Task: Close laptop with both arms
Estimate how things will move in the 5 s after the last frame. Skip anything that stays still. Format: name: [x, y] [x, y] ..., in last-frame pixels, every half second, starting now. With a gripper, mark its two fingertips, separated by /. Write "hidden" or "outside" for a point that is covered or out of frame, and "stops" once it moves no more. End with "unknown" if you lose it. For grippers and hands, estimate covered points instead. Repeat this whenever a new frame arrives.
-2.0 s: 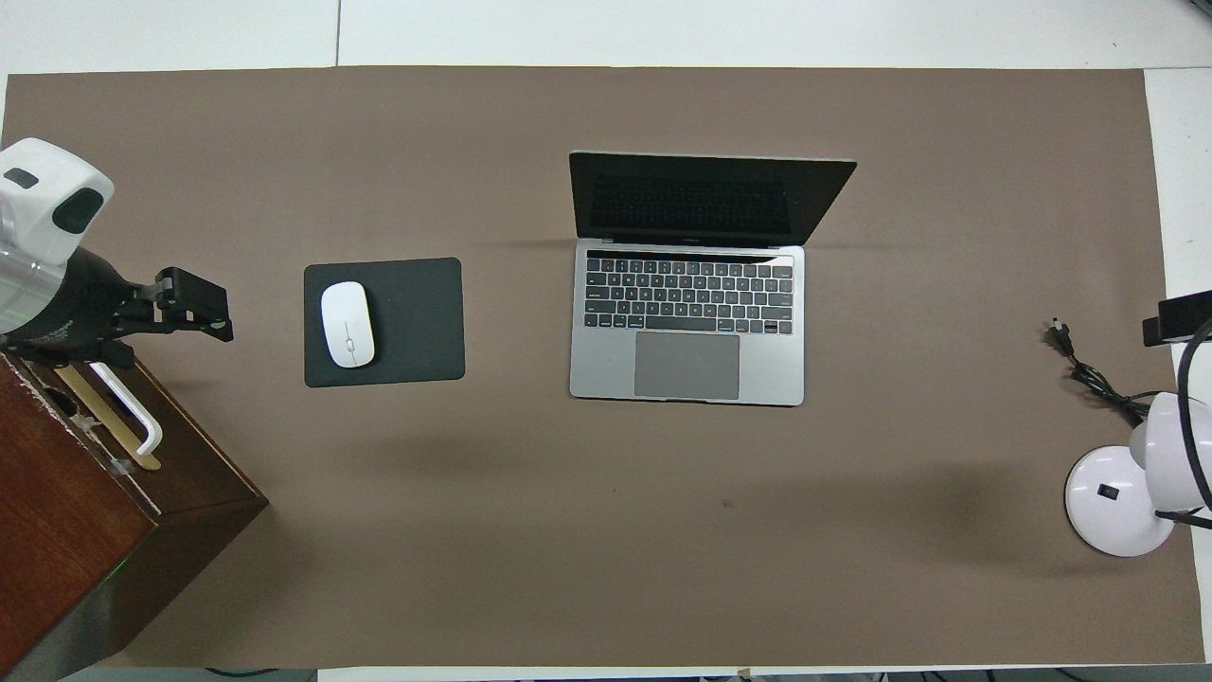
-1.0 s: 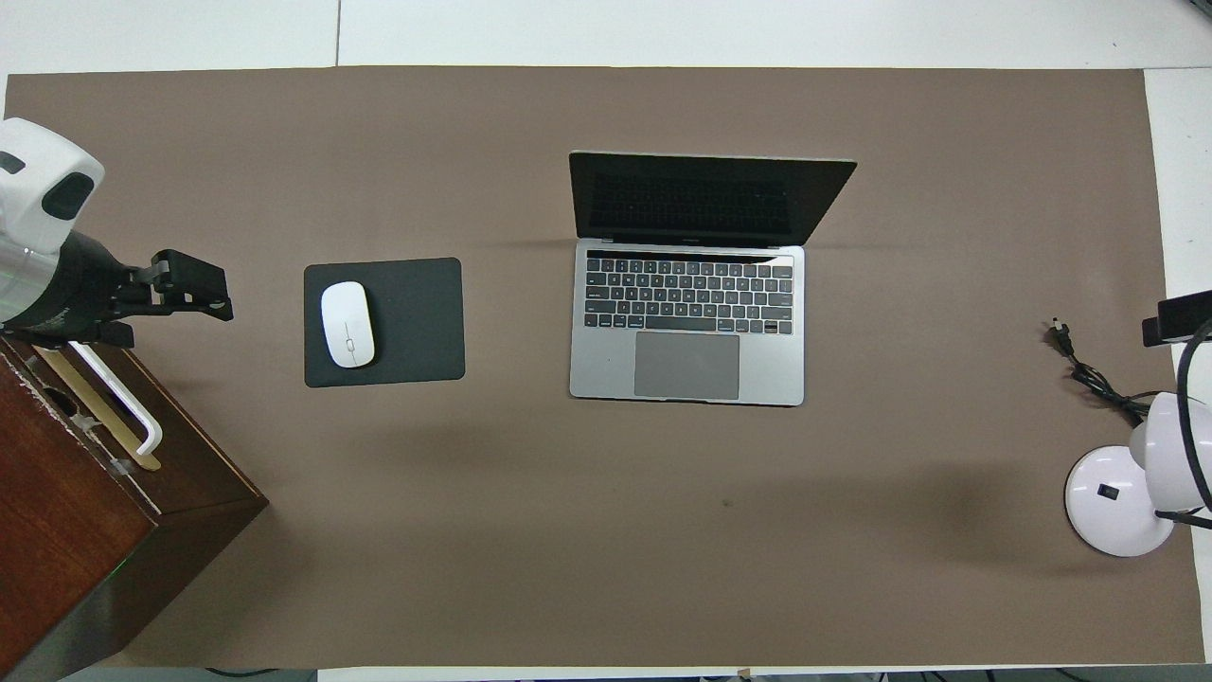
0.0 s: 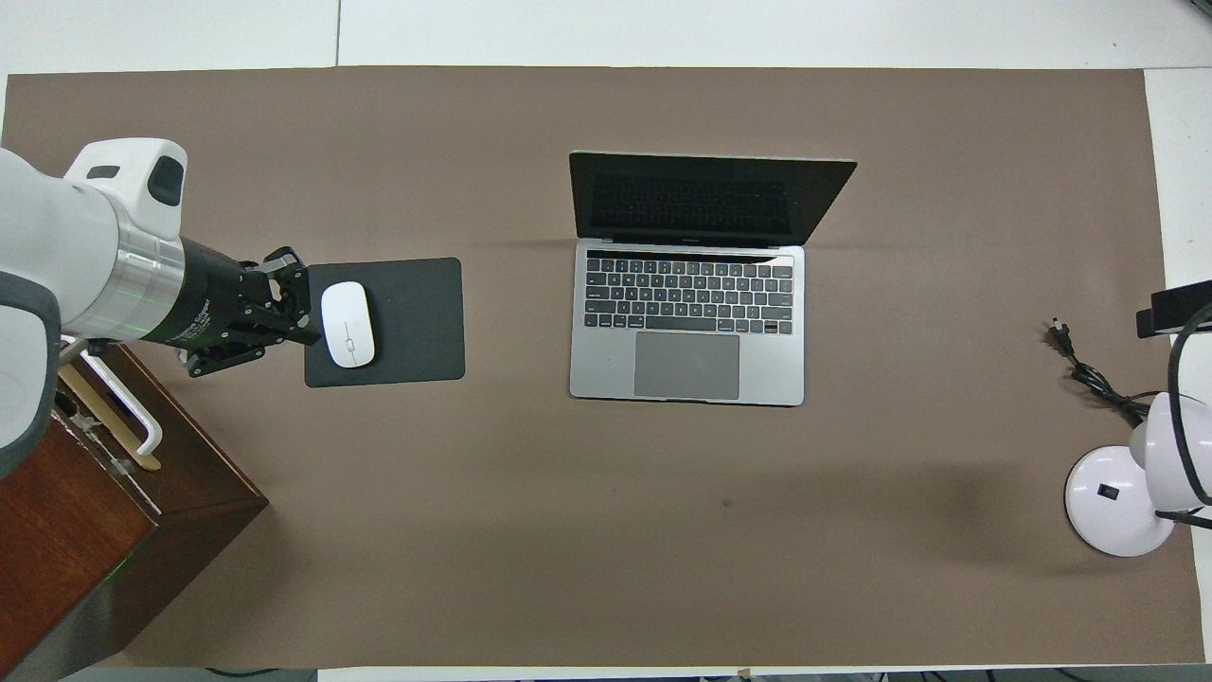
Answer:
robot's left gripper: [312, 330]/[312, 330] [374, 301]/[374, 302] [450, 306]/[450, 307] [517, 321]/[518, 321] [545, 342]/[546, 343] [569, 354]/[569, 354] [583, 359]/[584, 359] stops
robot's right gripper: outside/[1147, 323] outside/[1121, 271] [1161, 211]/[1070, 208] [1060, 140]/[1045, 140] [975, 102]/[974, 102] [887, 85]/[886, 85] [790, 97]/[789, 97] [737, 95]/[736, 95] [739, 91]/[738, 91] [725, 109]/[724, 109] [718, 141]/[717, 141]

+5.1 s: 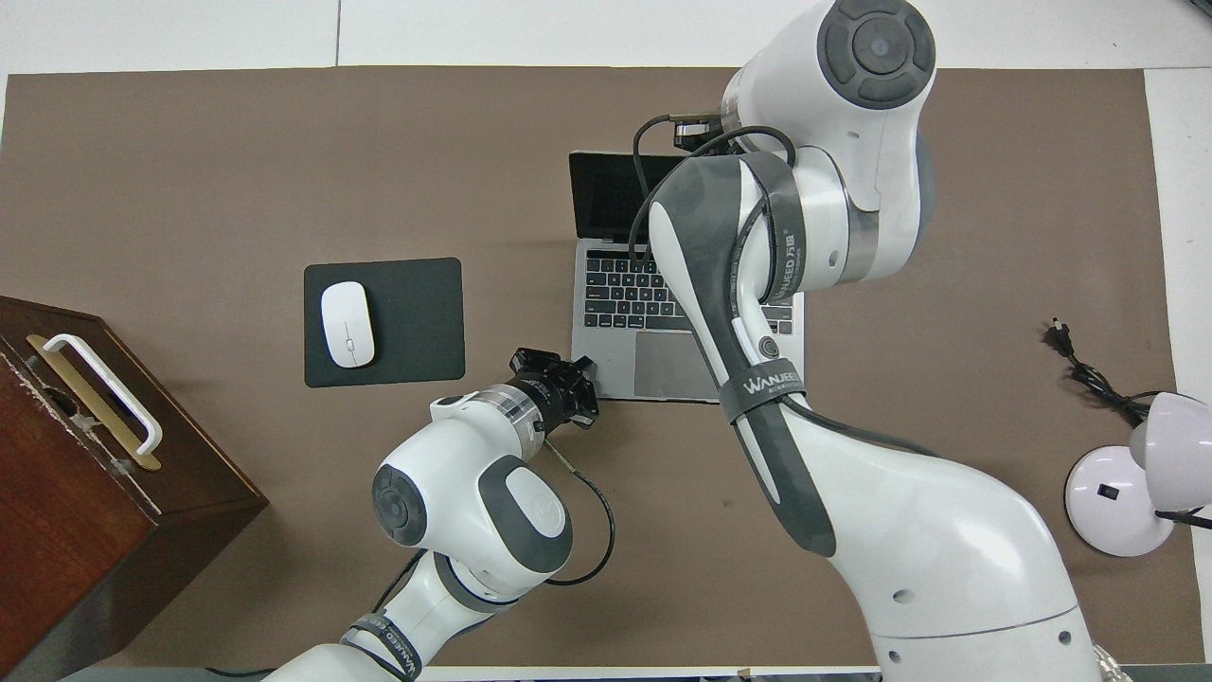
silver laptop: [695, 277] [694, 297] [693, 313] stops
robot's right gripper: [717, 147]/[716, 147] [705, 191]/[705, 191] [702, 237]/[701, 237] [707, 261]/[706, 261] [708, 275]/[708, 275] [711, 293]/[710, 293] [712, 309]/[711, 309] [712, 320]/[711, 320] [713, 326]/[713, 326] stops

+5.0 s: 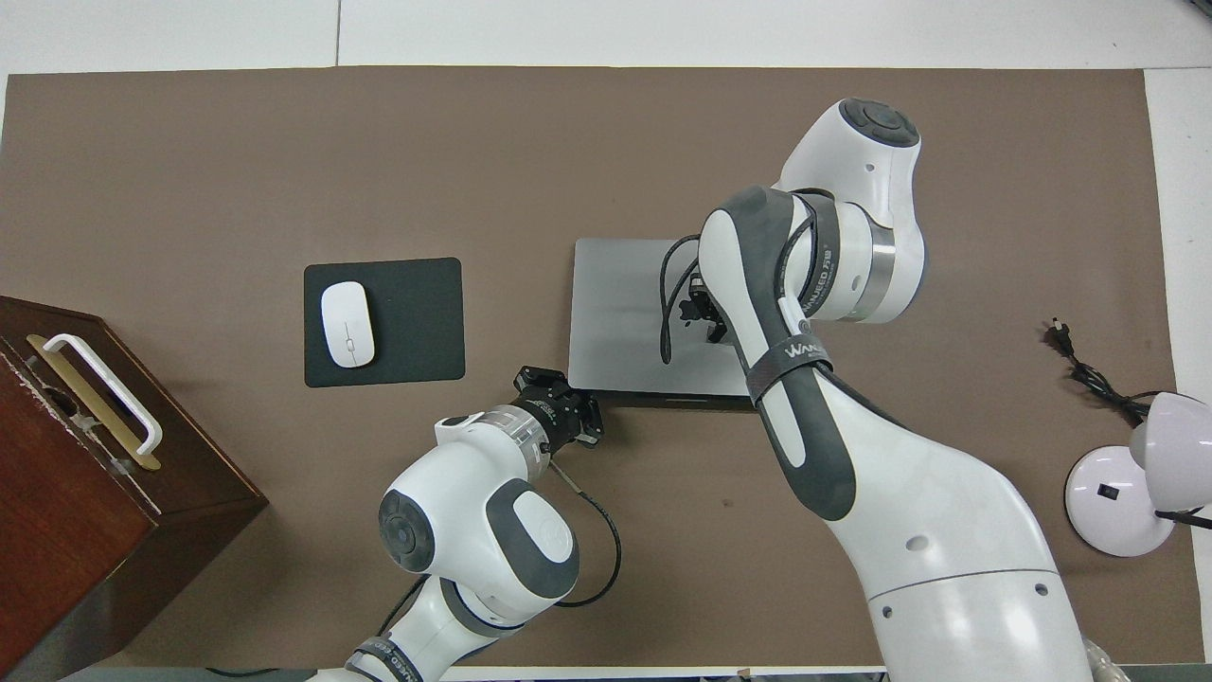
robot's left gripper: [589, 377]/[589, 377] [589, 377]/[589, 377] [588, 377]/[589, 377] [586, 378]/[586, 378] [569, 366]/[569, 366] [555, 357]/[555, 358] [512, 328]/[513, 329] [466, 273]/[466, 274] [424, 232]/[424, 233] [394, 222]/[394, 222] [352, 240]/[352, 240]
robot's right gripper: [714, 332]/[713, 332] [719, 334]/[718, 334] [723, 332]/[722, 331] [727, 333]/[727, 332] [735, 330]/[734, 330] [758, 315]/[758, 315] [835, 295]/[834, 295] [946, 275]/[946, 275] [1070, 264]/[1069, 264] [1202, 266]/[1184, 267] outside/[1159, 278]

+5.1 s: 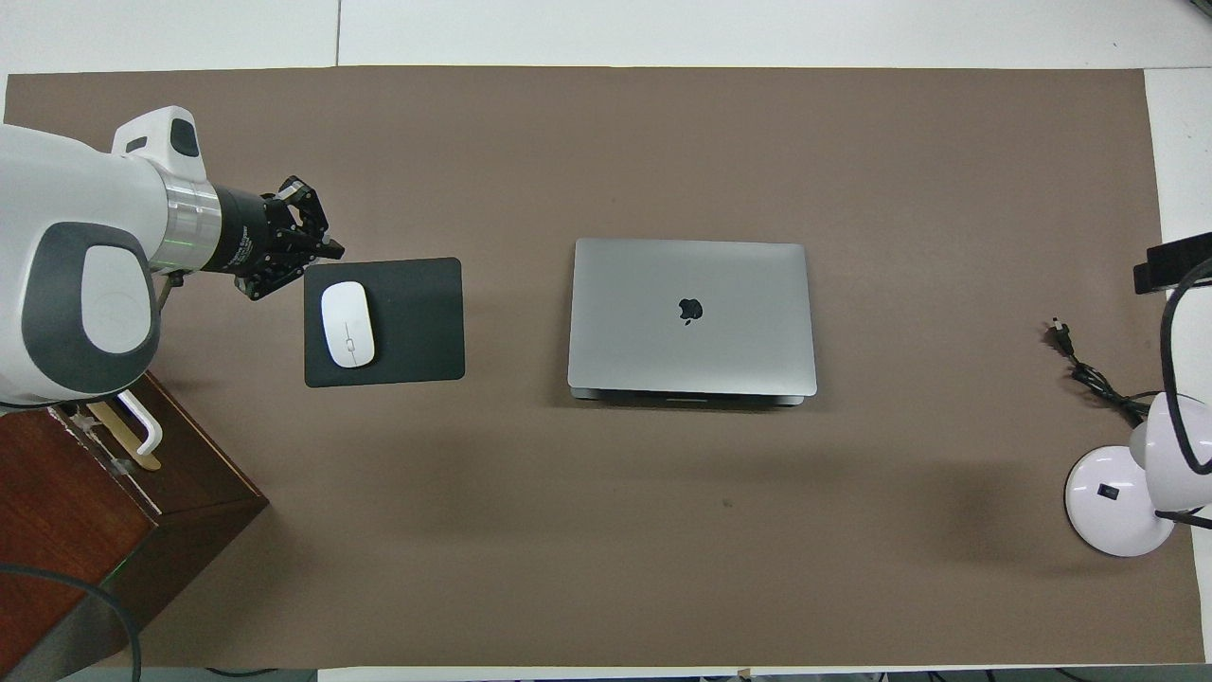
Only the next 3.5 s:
robot's left gripper: [331, 248]/[330, 248] [264, 291]/[264, 291] [226, 350]/[225, 350] [171, 329]/[152, 333] [202, 311]/[110, 332] [216, 311]/[122, 330] [212, 302]/[116, 320] [210, 294]/[113, 313]

